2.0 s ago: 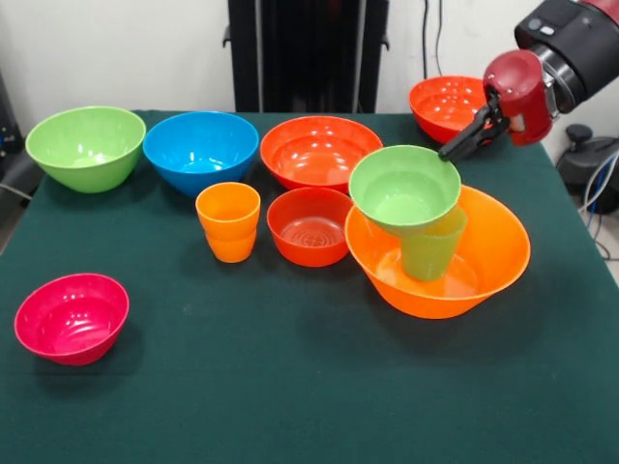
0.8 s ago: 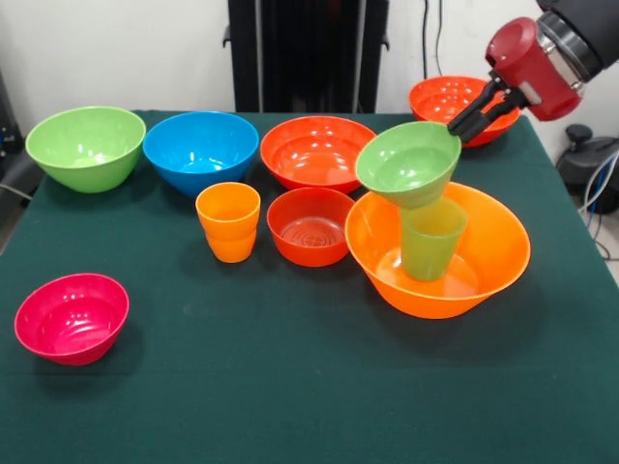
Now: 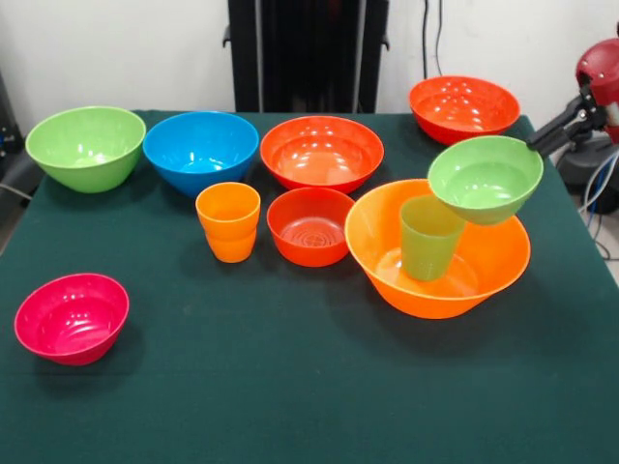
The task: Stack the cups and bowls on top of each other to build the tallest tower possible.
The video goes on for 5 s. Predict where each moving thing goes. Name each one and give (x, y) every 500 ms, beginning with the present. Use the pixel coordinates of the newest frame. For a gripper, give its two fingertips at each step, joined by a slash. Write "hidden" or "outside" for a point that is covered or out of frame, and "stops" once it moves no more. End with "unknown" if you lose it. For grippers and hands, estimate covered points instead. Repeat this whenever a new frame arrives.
small green bowl: (486, 179) (490, 173) (496, 230) (458, 262) (458, 264) (458, 263) (458, 263) (458, 265) (455, 270) (453, 276) (452, 282)
translucent green cup: (431, 238) (431, 238) (426, 236) (398, 226) (398, 226) (398, 226) (398, 226) (397, 227) (394, 229) (394, 232) (401, 236)
large orange bowl: (437, 248) (437, 248) (437, 248) (437, 248) (437, 248) (437, 248) (437, 248) (437, 249) (436, 252) (438, 257) (441, 262)
gripper: (537, 157)/(537, 157) (543, 153)/(543, 153) (555, 163)/(555, 163) (551, 168)/(551, 168) (549, 164)/(549, 164) (539, 163)/(539, 163) (503, 196)/(495, 175) (464, 228)/(449, 208) (426, 297)/(408, 285) (417, 307)/(413, 306) (417, 312)/(413, 310)

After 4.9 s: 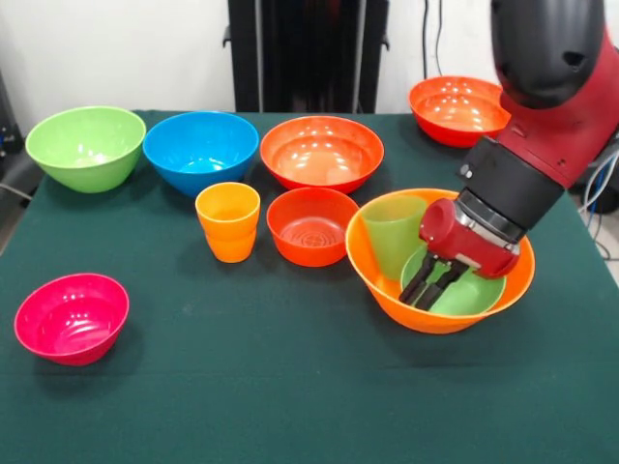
small green bowl: (453, 279) (451, 293) (464, 297) (508, 282) (560, 245) (577, 229) (559, 246) (551, 255) stops
translucent green cup: (397, 235) (417, 242) (447, 247) (456, 247) (488, 222) (494, 220) (498, 224) stops
large orange bowl: (440, 260) (447, 271) (454, 276) (476, 276) (515, 250) (531, 240) stops
gripper: (417, 311)/(413, 310) (414, 324)/(409, 323) (427, 329)/(423, 328) (468, 313)/(467, 313) (526, 270)/(526, 270) (548, 221)/(548, 221) (551, 183)/(551, 183) (568, 172)/(568, 172) (580, 168)/(580, 168) (552, 182)/(552, 182) (554, 186)/(554, 186)

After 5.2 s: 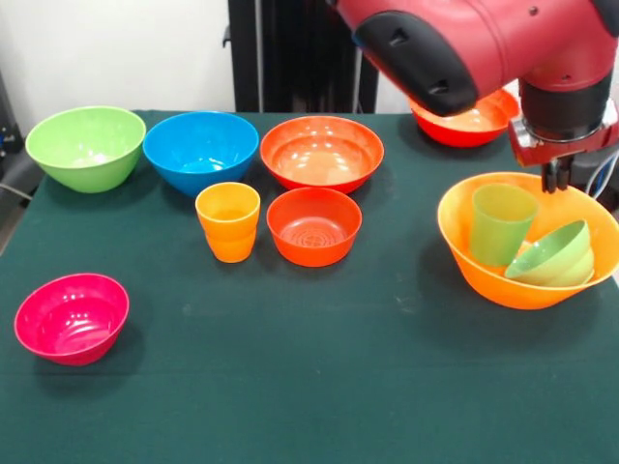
small green bowl: (551, 255) (551, 255) (551, 255) (551, 255) (551, 255) (551, 255) (551, 255) (551, 255) (554, 255) (553, 249) (551, 238)
translucent green cup: (501, 225) (501, 225) (501, 225) (501, 225) (501, 225) (501, 225) (501, 225) (501, 225) (511, 225) (533, 223) (551, 217)
large orange bowl: (531, 240) (531, 240) (531, 240) (531, 240) (531, 240) (531, 240) (531, 240) (531, 240) (533, 239) (535, 233) (541, 222)
gripper: (560, 191)/(560, 191) (577, 199)/(577, 199) (604, 215)/(604, 215) (612, 238)/(610, 238) outside/(584, 249) outside/(583, 246) (615, 197)/(571, 213) (575, 187)/(535, 202) (540, 204)/(504, 217) (556, 221)/(521, 235) (538, 228)/(538, 228)

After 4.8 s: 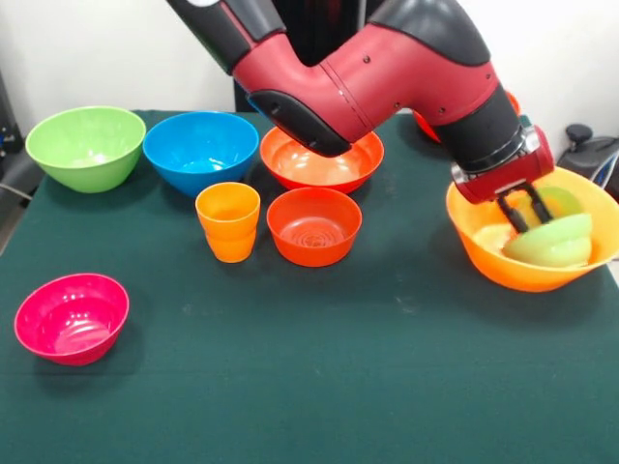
small green bowl: (549, 242) (554, 233) (559, 230) (552, 230) (545, 231) (544, 231) (544, 231) (544, 231) (544, 231) (538, 230) (557, 254)
translucent green cup: (548, 218) (555, 215) (559, 213) (540, 210) (531, 209) (529, 209) (529, 209) (529, 209) (529, 209) (531, 206) (561, 216)
large orange bowl: (538, 225) (546, 217) (551, 214) (551, 214) (550, 214) (550, 214) (550, 214) (550, 214) (550, 214) (552, 210) (562, 218)
gripper: (551, 223)/(527, 233) (539, 227)/(539, 227) (542, 226)/(542, 226) (529, 205)/(529, 205) (537, 156)/(537, 156) (575, 150)/(575, 150) (591, 153)/(562, 160) (608, 163)/(562, 174) (605, 191)/(561, 202) (578, 252)/(539, 261) (552, 297)/(516, 303)

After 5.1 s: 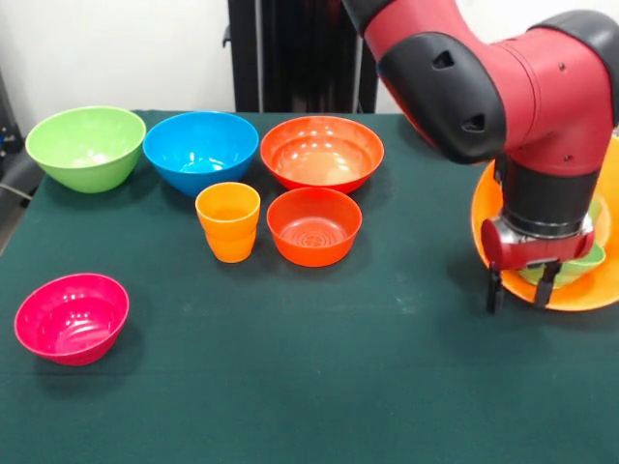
small green bowl: (562, 260) (576, 215) (553, 213) stops
translucent green cup: (569, 218) (566, 204) (589, 212) (600, 222) stops
large orange bowl: (565, 220) (582, 209) stops
gripper: (537, 310)/(502, 315) (503, 330)/(484, 332) (481, 334)/(481, 334) (492, 332)/(469, 333) (502, 237)/(463, 237) (594, 91)/(550, 91) outside outside outside/(608, 58) (579, 117)/(551, 118) (532, 161)/(506, 160)

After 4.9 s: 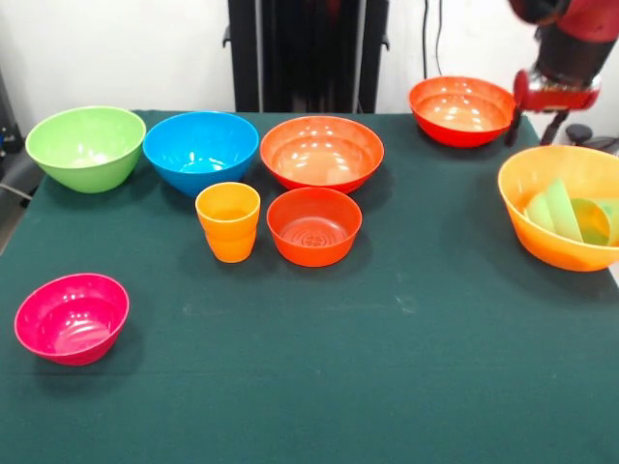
small green bowl: (552, 213) (555, 217) (556, 218) (558, 221) stops
translucent green cup: (600, 222) (602, 226) (603, 227) (605, 231) stops
large orange bowl: (586, 208) (589, 212) (589, 213) (591, 216) stops
gripper: (548, 143)/(521, 144) (505, 184)/(486, 182) (498, 185)/(498, 185) (501, 186)/(481, 185) (487, 188)/(459, 184) (489, 148)/(459, 141) (510, 132)/(477, 124) (538, 157)/(499, 154) (537, 167)/(497, 166) (543, 186)/(505, 188) (537, 204)/(504, 207)

